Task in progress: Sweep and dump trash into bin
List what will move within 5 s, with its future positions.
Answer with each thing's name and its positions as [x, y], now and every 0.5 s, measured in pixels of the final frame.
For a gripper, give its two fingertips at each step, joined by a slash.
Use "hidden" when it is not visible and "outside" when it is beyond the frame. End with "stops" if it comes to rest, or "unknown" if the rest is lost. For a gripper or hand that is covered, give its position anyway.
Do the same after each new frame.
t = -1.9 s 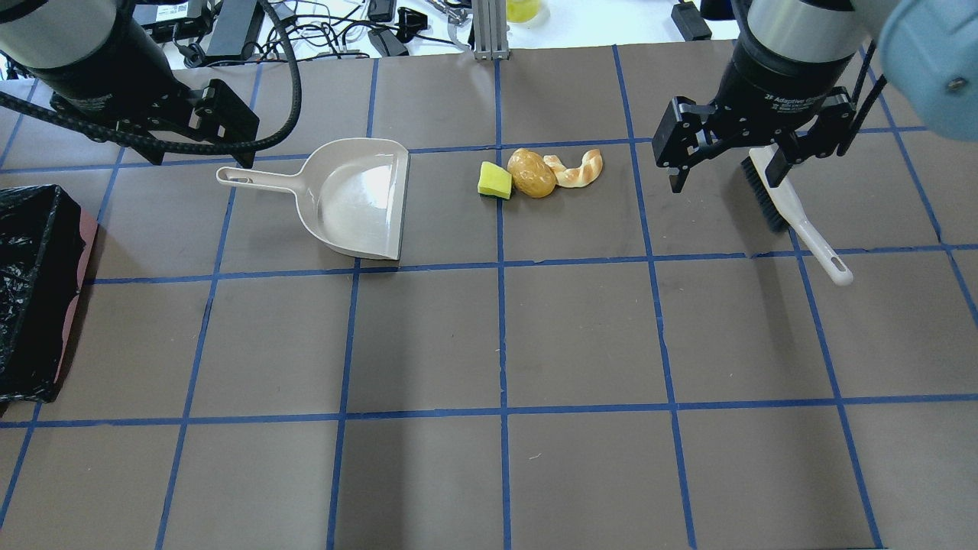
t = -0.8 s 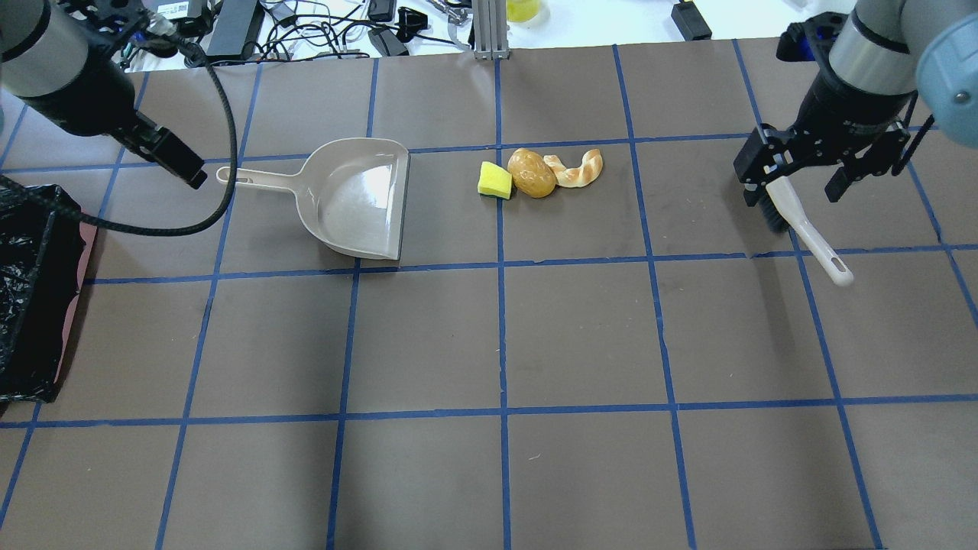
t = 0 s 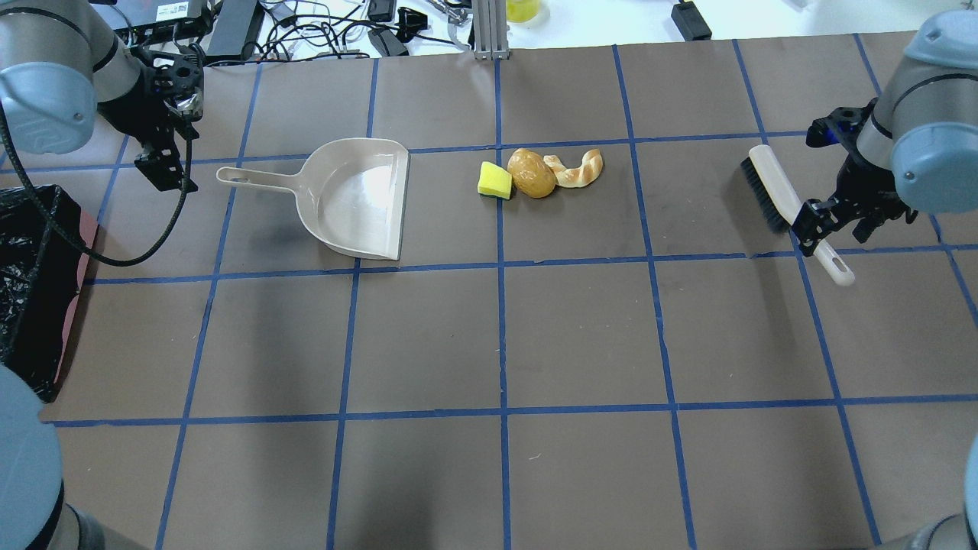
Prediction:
white hand brush with black bristles: [790, 206] [790, 206] [790, 206] [789, 205] [778, 193] [728, 192] [670, 194] [612, 195] [581, 198] [554, 201] [529, 204]
yellow sponge piece: [494, 180] [494, 180] [494, 180] [494, 180] [494, 180] [494, 180] [494, 180] [494, 180] [480, 186] [458, 193] [443, 201]
brown toy potato: [530, 173] [530, 173] [530, 173] [530, 173] [530, 173] [530, 173] [530, 173] [530, 173] [516, 178] [496, 187] [481, 193]
toy croissant: [575, 170] [575, 170] [575, 170] [575, 170] [575, 170] [574, 170] [574, 170] [573, 171] [555, 174] [529, 179] [509, 180]
robot's left gripper: [194, 143]/[193, 191] [232, 137]/[220, 182] [244, 145]/[233, 188] [251, 161]/[241, 202] [257, 170]/[249, 207] [260, 183]/[257, 198] [261, 179]/[258, 194] [263, 178]/[261, 193] [267, 178]/[265, 193] [272, 178]/[270, 193] [276, 179]/[274, 194]
robot's right gripper: [804, 251]/[856, 239] [812, 269]/[857, 255] [814, 272]/[852, 260] [824, 268]/[839, 264] [807, 258]/[824, 255] [720, 247]/[738, 245] [655, 251]/[672, 250] [608, 255]/[624, 254] [584, 255]/[601, 255] [556, 261]/[573, 261] [530, 265]/[546, 266]

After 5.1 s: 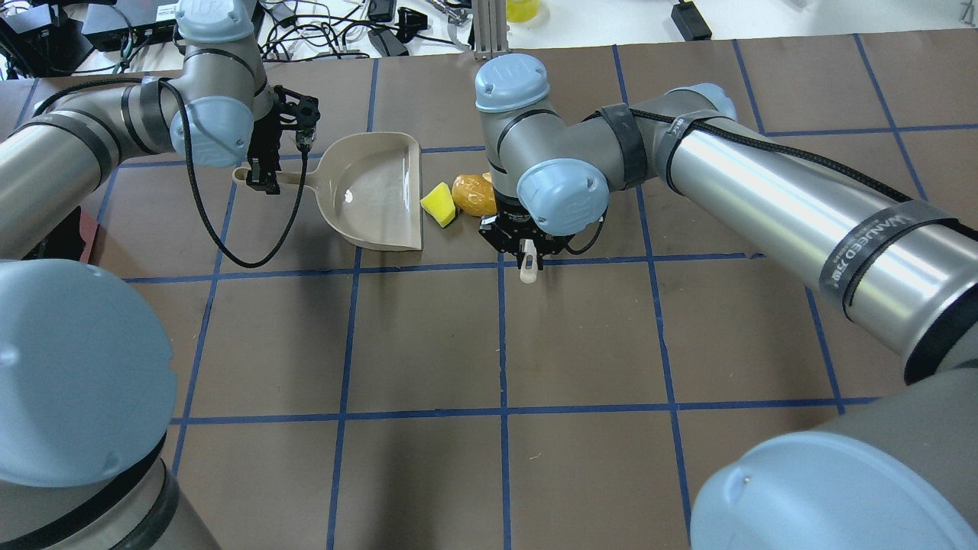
white hand brush with black bristles: [523, 205] [499, 206] [469, 205] [445, 211] [425, 211] [403, 214] [376, 210] [372, 204] [385, 198] [398, 192] [476, 162]
yellow sponge piece: [439, 203] [429, 213] [418, 226] [403, 229] hidden hidden hidden hidden hidden [361, 217] [353, 207]
brown toy potato: [477, 194] [465, 199] [451, 202] hidden hidden hidden hidden hidden hidden [361, 183] [353, 176]
toy croissant: [503, 180] hidden hidden hidden hidden hidden hidden hidden hidden hidden [385, 147]
robot's right gripper: [524, 265]/[540, 266] [501, 266]/[517, 267] [469, 265]/[485, 267] [440, 270]/[456, 274] [419, 271]/[435, 274] [391, 275]/[407, 280] [362, 275]/[378, 280] [331, 263]/[347, 270] [341, 259]/[358, 265] [381, 257]/[397, 262] [467, 223]/[485, 226]

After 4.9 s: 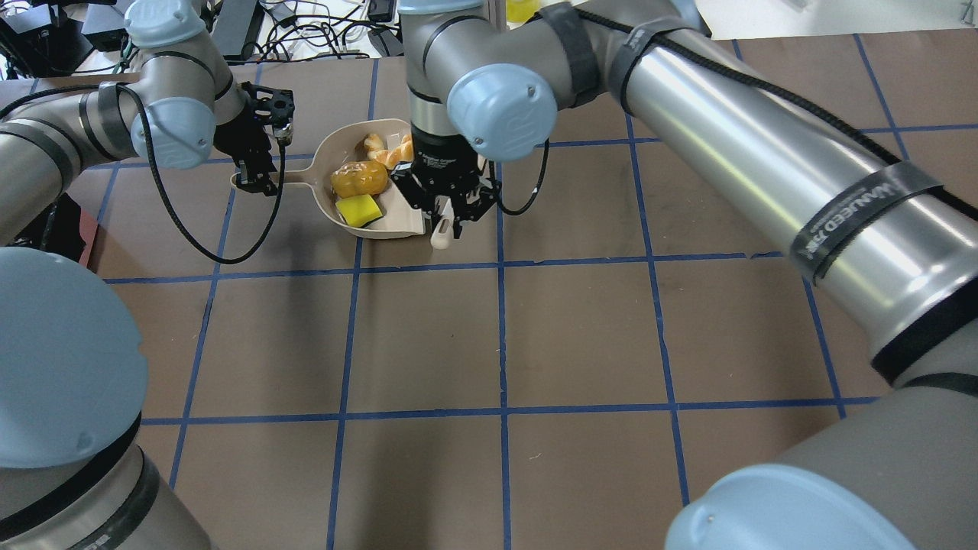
beige dustpan: [356, 179] [327, 170] [260, 173] [174, 187] [89, 200] [3, 214] [1, 236] hidden hidden hidden [0, 275]
white hand brush with black bristles: [445, 165] [557, 160] [661, 173] [698, 175] [735, 178] [772, 180] [785, 187] stops
yellow sponge piece: [359, 209] [327, 202] [260, 206] hidden hidden hidden hidden hidden hidden hidden hidden
brown toy potato: [359, 179] [328, 170] [261, 171] hidden hidden hidden hidden hidden hidden hidden hidden
toy croissant: [391, 150] [363, 141] [303, 145] [204, 169] [104, 194] [5, 218] hidden hidden hidden hidden hidden
robot's left gripper: [274, 180]/[273, 195] [246, 175]/[245, 190] [170, 170]/[166, 186] [54, 159]/[44, 176] outside outside outside outside outside outside outside
robot's right gripper: [438, 232]/[455, 236] [551, 225]/[569, 227] [662, 233]/[681, 234] [754, 249]/[773, 248] [787, 243]/[805, 242] [791, 240]/[808, 238] [806, 244]/[824, 243] stops

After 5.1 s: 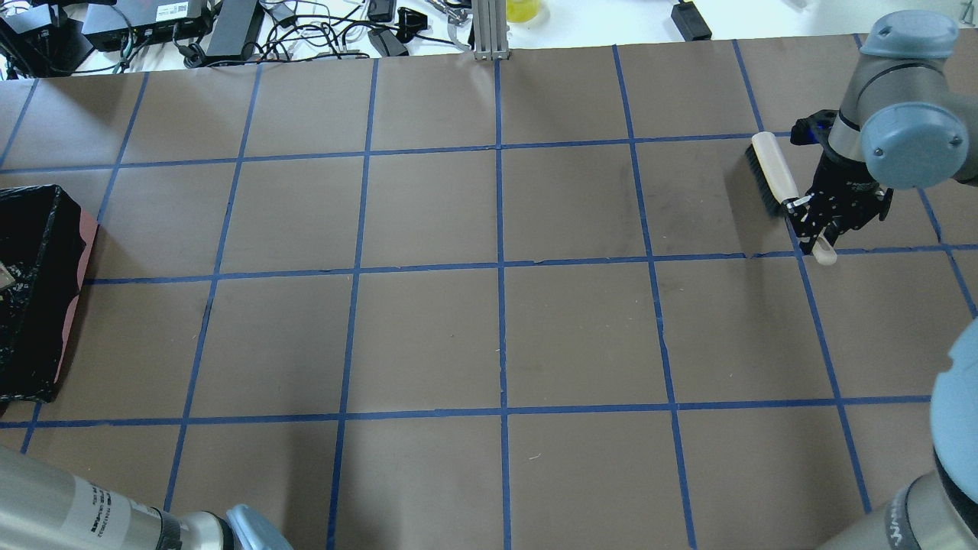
robot's right gripper: [805, 251]/[822, 249] [805, 253]/[822, 251] [806, 254]/[823, 252] [799, 253]/[831, 250] [795, 246]/[847, 239] [826, 192]/[897, 184] [814, 139]/[898, 136] [673, 149]/[758, 150] [654, 140]/[741, 142] [658, 98]/[748, 99] [665, 92]/[758, 94]

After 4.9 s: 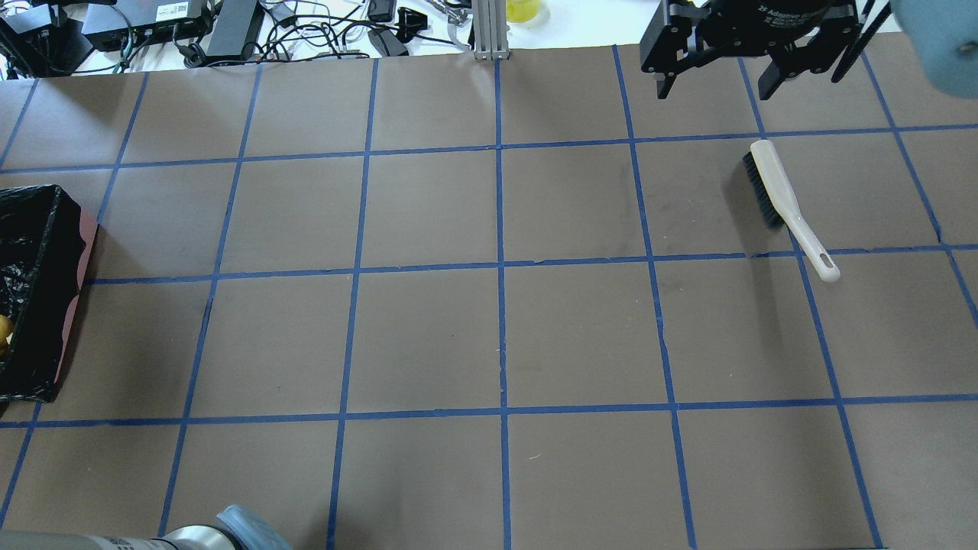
beige dustpan: hidden hidden hidden hidden [154, 183] [231, 160] [286, 151] [316, 161] [331, 167] [342, 172] [347, 180]
robot's left gripper: outside outside outside outside [17, 123]/[3, 144] [133, 122]/[124, 140] [202, 115]/[193, 130] [242, 128]/[234, 141] [255, 149]/[249, 162] [259, 159]/[254, 171] [270, 155]/[264, 172]
robot's right gripper: [664, 91]/[757, 93] [664, 99]/[759, 102] [681, 124]/[783, 125] [691, 141]/[796, 141] [676, 163]/[766, 157] [678, 147]/[768, 139] [681, 111]/[776, 102] [677, 90]/[774, 82] [667, 98]/[751, 81] [636, 94]/[713, 83] [651, 89]/[728, 80]

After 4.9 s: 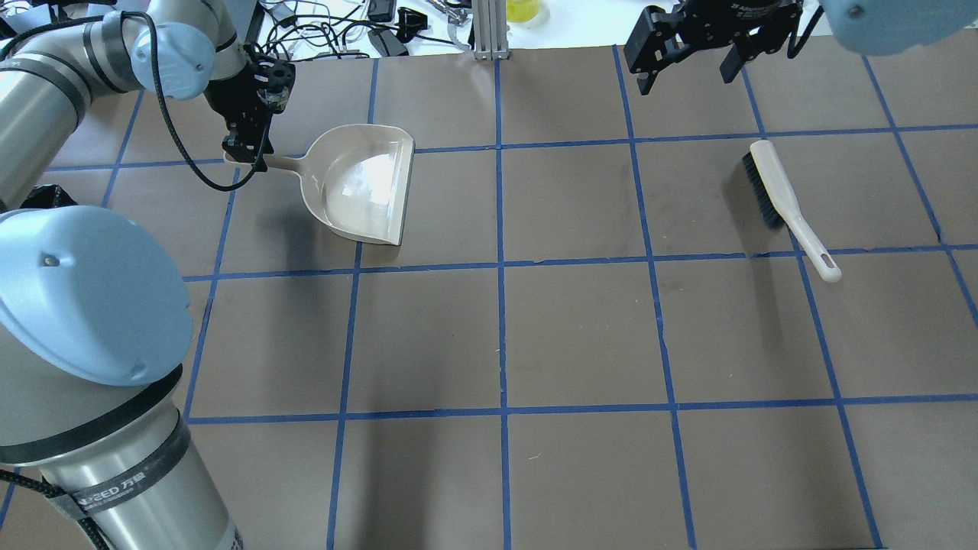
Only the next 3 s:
robot's left gripper: [267, 156]/[262, 172] [282, 136]/[274, 165] [328, 119]/[334, 150] [289, 97]/[313, 129] [231, 113]/[275, 138] [167, 147]/[217, 167] [171, 171]/[226, 186]
robot's right gripper: [645, 88]/[721, 78] [662, 99]/[742, 91] [680, 131]/[763, 120] [678, 140]/[762, 130] [676, 134]/[761, 125] [683, 135]/[769, 124] [692, 132]/[780, 120]

